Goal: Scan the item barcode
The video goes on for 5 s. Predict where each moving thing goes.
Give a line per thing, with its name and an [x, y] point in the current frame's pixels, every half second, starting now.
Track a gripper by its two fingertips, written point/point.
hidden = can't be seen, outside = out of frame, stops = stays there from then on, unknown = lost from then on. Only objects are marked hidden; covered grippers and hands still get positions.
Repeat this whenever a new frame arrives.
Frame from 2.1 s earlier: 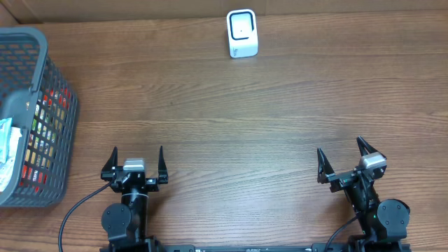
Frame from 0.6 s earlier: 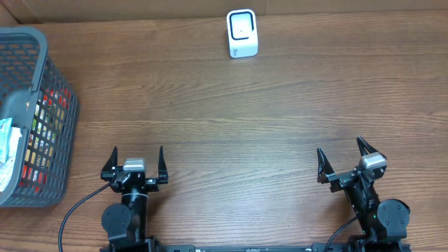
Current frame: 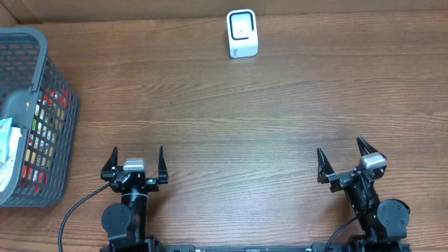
left gripper: [115, 147]/[161, 146] [115, 147]/[161, 146] [115, 147]/[161, 146] [115, 147]/[161, 146] [115, 147]/[161, 146] [115, 147]/[161, 146] [115, 147]/[161, 146] [115, 147]/[161, 146] [115, 147]/[161, 145] [115, 145]/[162, 144] [121, 137]/[161, 134]

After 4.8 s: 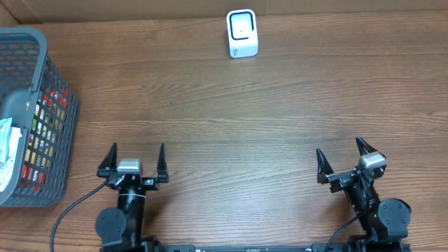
green snack packet: [40, 131] [40, 131] [40, 131] hidden [40, 131] [40, 131] [40, 131] [40, 131] hidden hidden [26, 87]
left gripper: [115, 143]/[162, 143] [131, 128]/[159, 121] [142, 110]/[156, 100] [147, 89]/[156, 82] [84, 69]/[90, 62] outside [10, 98]/[21, 94] [17, 111]/[29, 108] [23, 122]/[36, 120] [25, 125]/[38, 123] outside
right gripper: [318, 148]/[358, 137] [322, 129]/[364, 118] [320, 113]/[357, 111] [311, 100]/[330, 120] [307, 97]/[321, 124] stops

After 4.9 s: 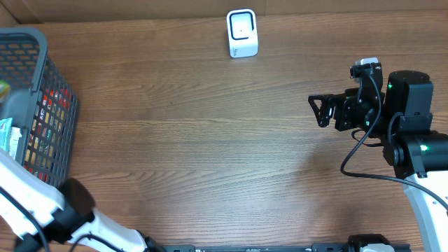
green snack packet: [2, 88] [123, 81] [194, 102] [210, 115] stops
left gripper: outside [164, 80]/[179, 80] [187, 100]/[202, 100] [186, 91]/[209, 90] [109, 60]/[117, 48] outside outside [15, 118]/[35, 111] [24, 124]/[47, 121] [29, 124]/[50, 123] [27, 125]/[44, 125]

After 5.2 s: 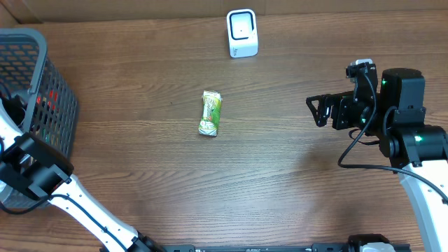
green snack packet: [211, 113] [211, 113] [211, 113] [211, 113] [211, 113] [211, 113] [211, 113] [211, 113] [217, 113] [221, 113] [221, 113]
orange spaghetti pack: [35, 137] [30, 139] [22, 135] [14, 124] [7, 111] [80, 67] [182, 92] [197, 109] [194, 117] [192, 125] [192, 125]
left gripper: [25, 126]/[42, 126] [21, 126]/[38, 125] [10, 122]/[25, 117] [1, 118]/[15, 109] outside [70, 71]/[87, 64] [174, 81]/[192, 81] [188, 97]/[206, 97] [185, 101]/[212, 102] [168, 95]/[195, 94] [105, 59]/[115, 46]

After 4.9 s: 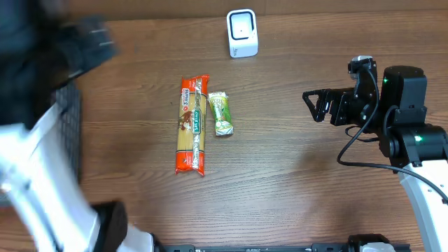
teal packet: hidden [8, 141] [8, 141] [8, 141] hidden hidden hidden hidden hidden hidden [56, 42]
white tube with gold cap: hidden [19, 160] [19, 160] [19, 160] [19, 160] [19, 160] [19, 160] [19, 160] [26, 156] [35, 152] [42, 148]
grey plastic basket: [35, 113] [35, 113] [35, 113] [35, 113] [35, 113] [35, 112] [33, 110] [32, 109] [32, 107] [31, 105] [30, 103]
left gripper: [105, 59]/[115, 46] outside outside [13, 116]/[27, 108] [14, 128]/[31, 122] [15, 135]/[33, 130] [15, 134]/[30, 129] [14, 132]/[27, 128] [20, 104]/[34, 100] [29, 71]/[44, 66] [54, 52]/[71, 48]

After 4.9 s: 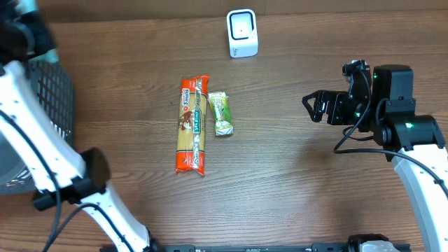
teal packet: [36, 31] [133, 86] [208, 131] [200, 137] stops
white tube with gold cap: [42, 148] [43, 148] [43, 148] [43, 148] [43, 148] [43, 148] [43, 148] [43, 148] [37, 106] [30, 63] [64, 29]
left gripper: [35, 43]/[52, 39] [128, 85]/[147, 85] [198, 110]/[220, 113] [179, 76]/[207, 77] outside outside outside [22, 144]/[38, 139] [20, 106]/[36, 100] [17, 67]/[34, 62] [55, 37]/[70, 30]

